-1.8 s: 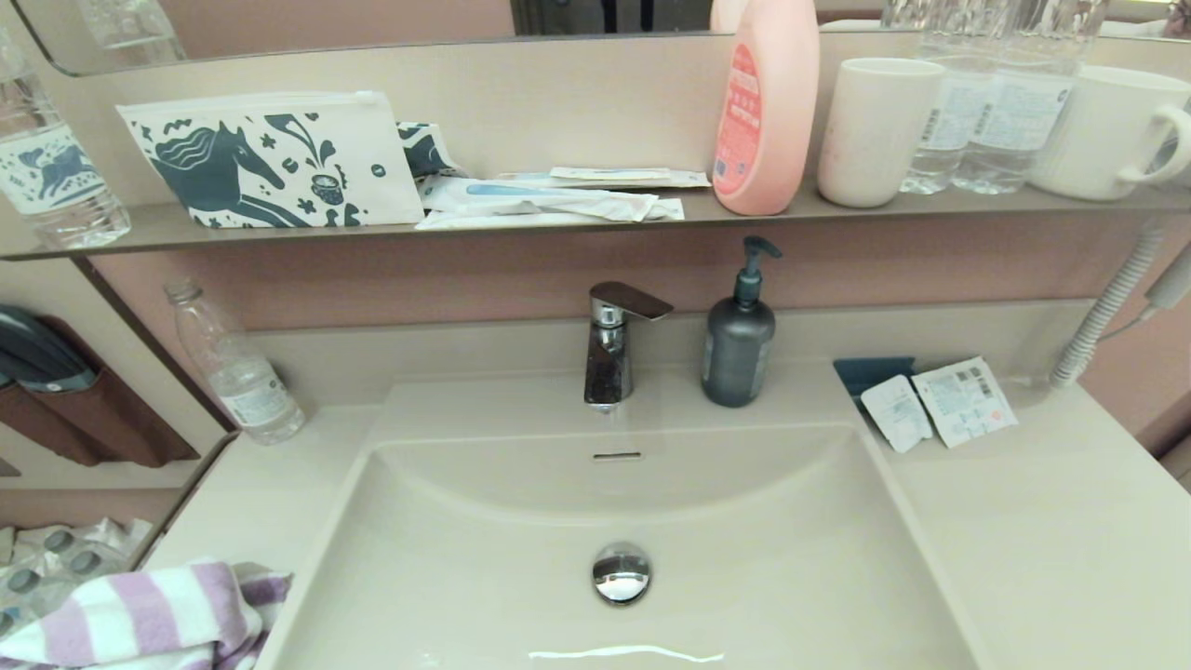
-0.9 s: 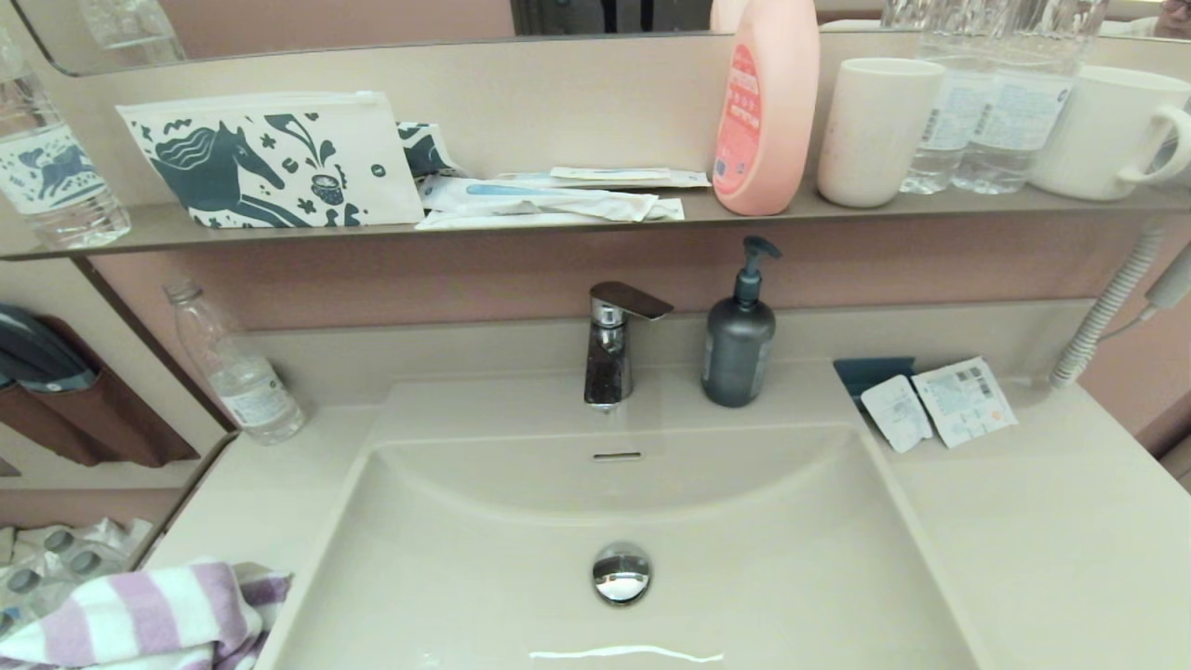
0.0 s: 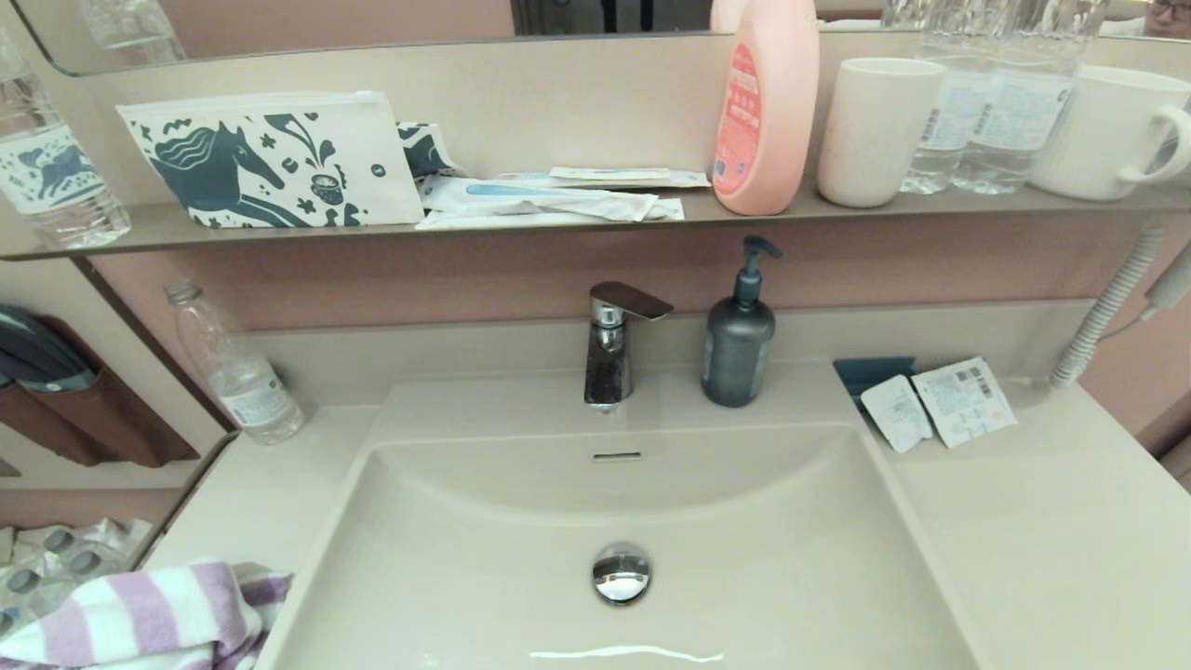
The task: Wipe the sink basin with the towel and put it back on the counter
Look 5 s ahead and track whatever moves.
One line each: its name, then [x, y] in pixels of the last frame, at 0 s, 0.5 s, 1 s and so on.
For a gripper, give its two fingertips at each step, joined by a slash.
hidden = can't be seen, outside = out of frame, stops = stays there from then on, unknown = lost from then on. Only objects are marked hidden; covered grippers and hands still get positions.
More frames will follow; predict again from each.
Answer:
robot's right gripper: outside [1095, 403]/[1097, 403] [848, 383]/[849, 382] [712, 365]/[714, 365] [658, 346]/[660, 346] [643, 294]/[644, 293] [647, 304]/[648, 304] [667, 316]/[668, 315] [659, 262]/[661, 261] [638, 259]/[640, 258] [644, 297]/[646, 296]

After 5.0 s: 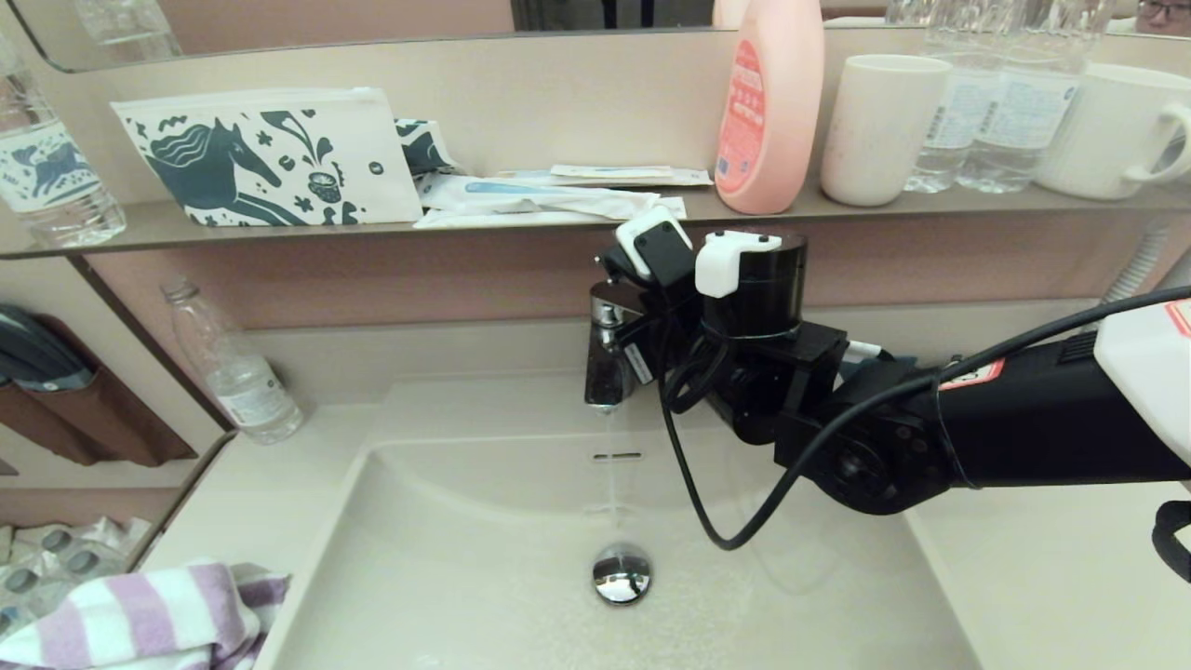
robot's right gripper: [644, 297]/[646, 296] [666, 318]/[668, 317] [771, 335]/[773, 335] [1059, 421]/[1061, 420] outside outside outside outside outside stops

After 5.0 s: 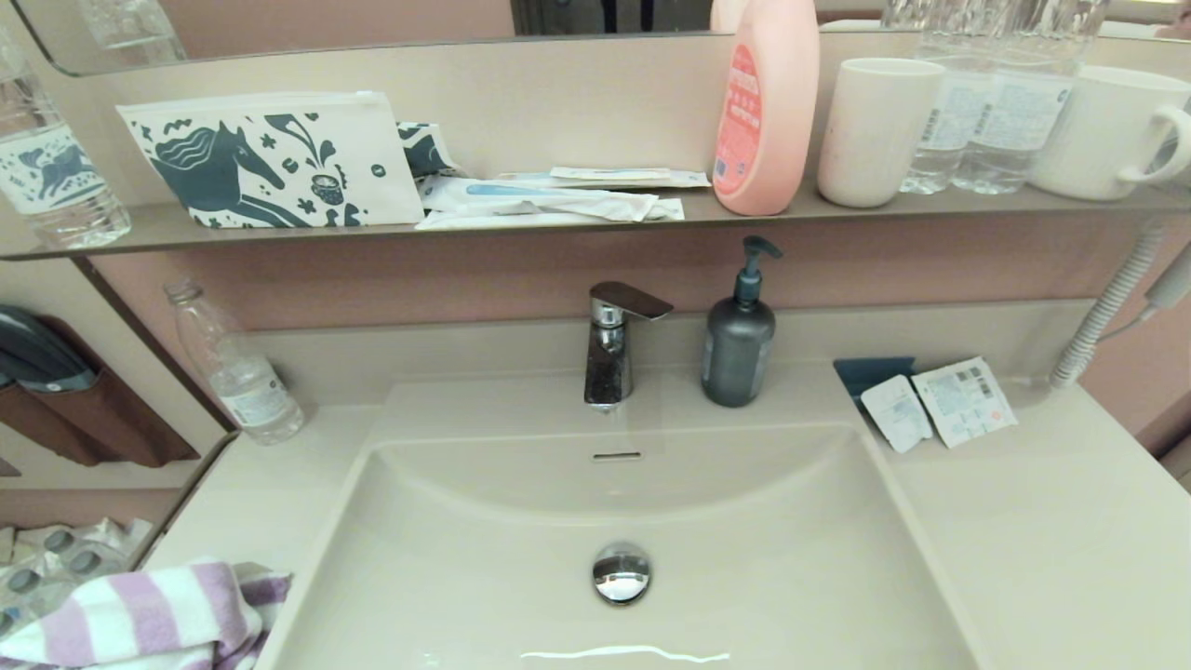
robot's left gripper: outside outside [78, 662]/[81, 662] [111, 657]/[114, 657] [29, 648]/[85, 644] outside/[80, 635] outside/[126, 625] [1, 668]/[134, 650] outside/[178, 654] outside/[194, 656] [126, 658]/[151, 654]

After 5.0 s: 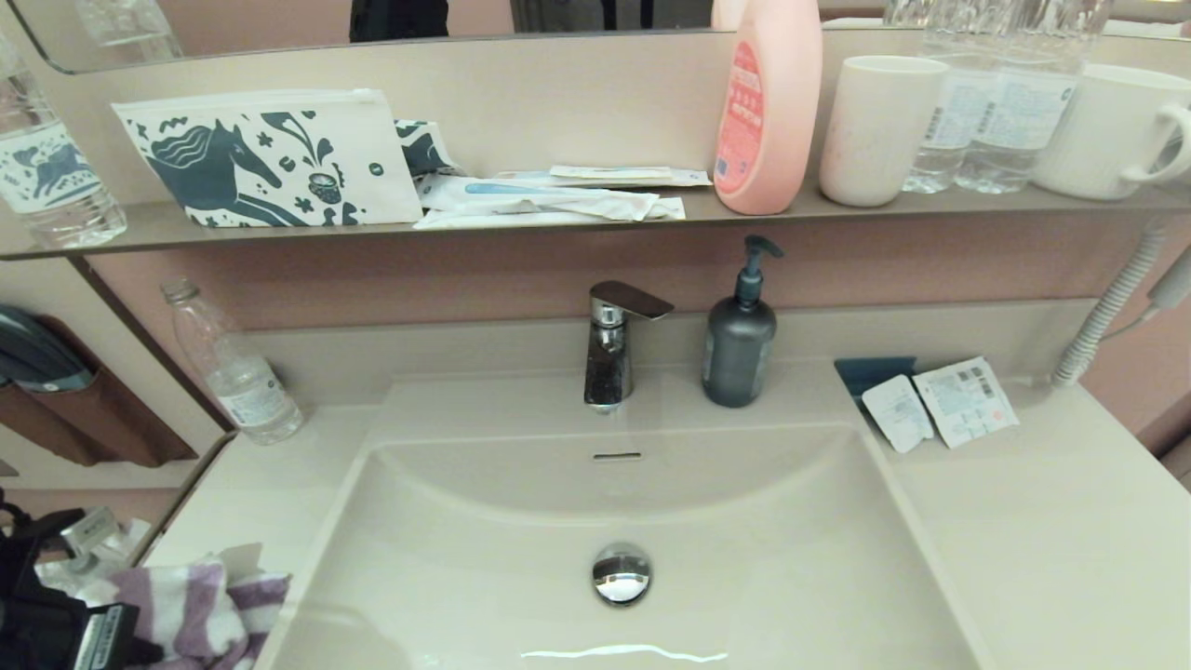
purple and white striped towel: [153, 638] [148, 628] [136, 588] [275, 597] [413, 607] [497, 597] [633, 614] hidden hidden hidden hidden
robot's left gripper: [126, 658]/[151, 654] [96, 648]/[104, 647] [81, 576]/[89, 576] [202, 552]/[210, 552] [384, 586]/[392, 585] [518, 559]/[526, 558] [670, 554]/[678, 553] [793, 617]/[801, 616] [860, 619]/[868, 618] [847, 664]/[855, 664] outside

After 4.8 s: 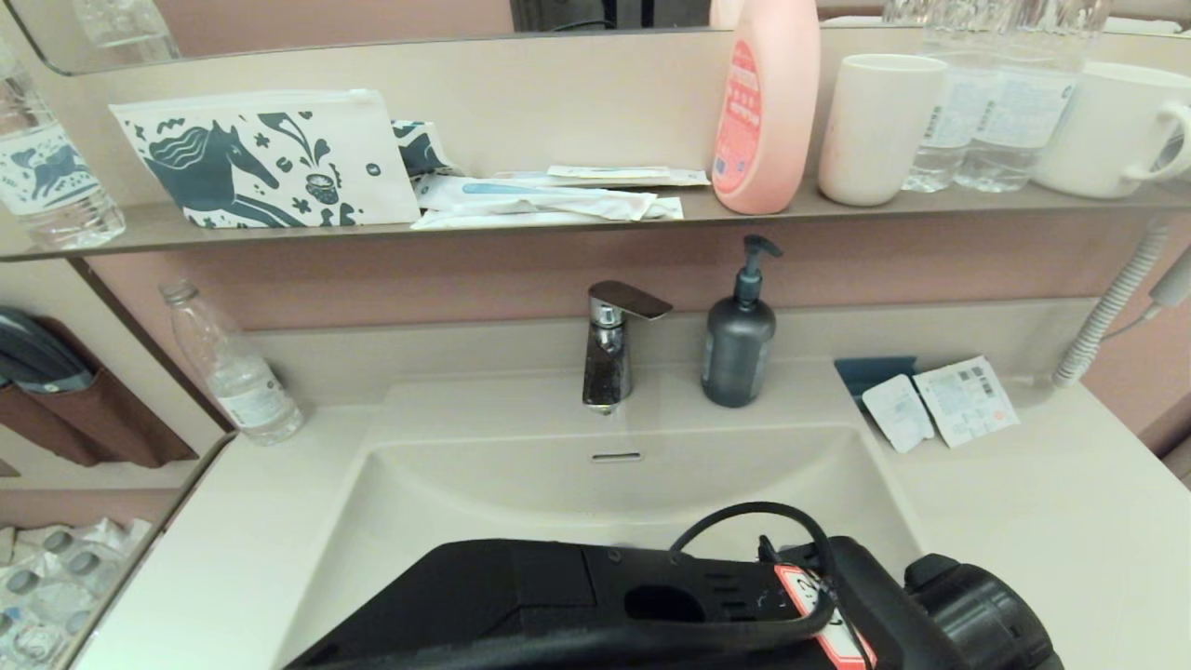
purple and white striped towel: hidden hidden [686, 665] [631, 663] [577, 661] [551, 650] [515, 611] [530, 589] [562, 582] [603, 570] [655, 569]
robot's left gripper: outside outside outside outside outside outside [468, 579]/[473, 581] [507, 533]/[512, 534] [574, 537]/[579, 538] [631, 520]/[636, 520] [682, 520]/[687, 520]

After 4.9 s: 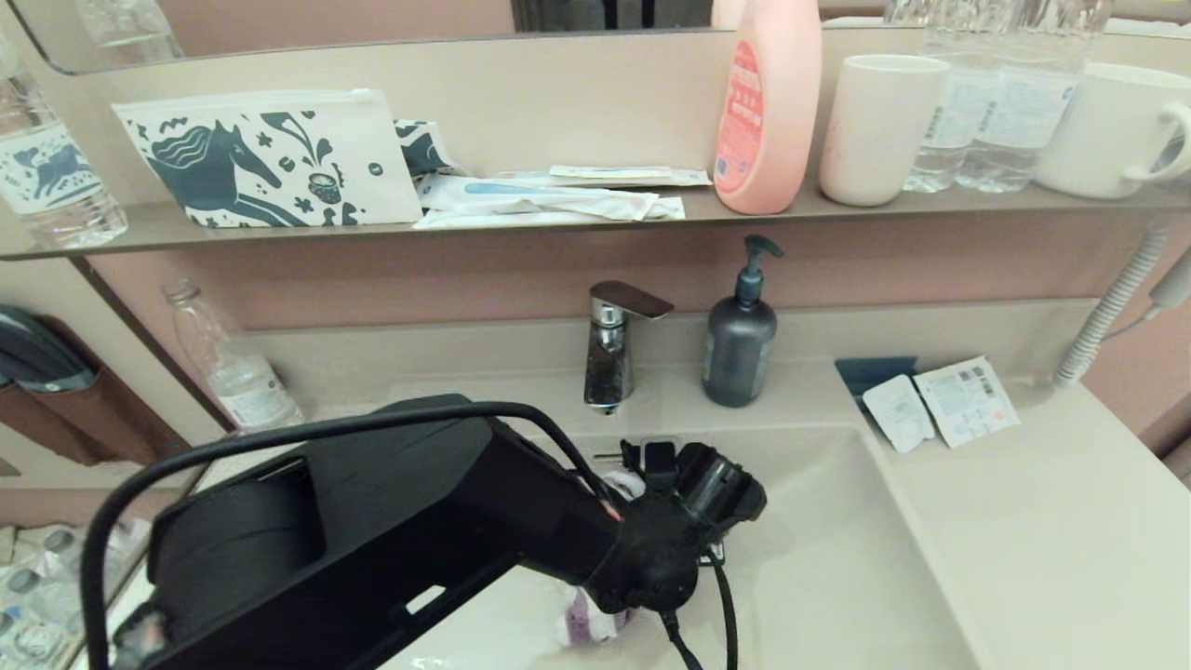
purple and white striped towel: [642, 562] [692, 590] [743, 618] [704, 638] [607, 653] [548, 650] [517, 623] [481, 632] [450, 654] [452, 645] [433, 592]
robot's left gripper: [673, 518]/[678, 518] [718, 513]/[723, 513] [771, 537]/[777, 538] [714, 633]/[720, 634] [597, 666]/[603, 668] [518, 625]/[524, 627] [479, 587]/[484, 589] [425, 598]/[430, 601] [354, 663]/[360, 666] [376, 633]/[382, 636] [379, 549]/[384, 552]

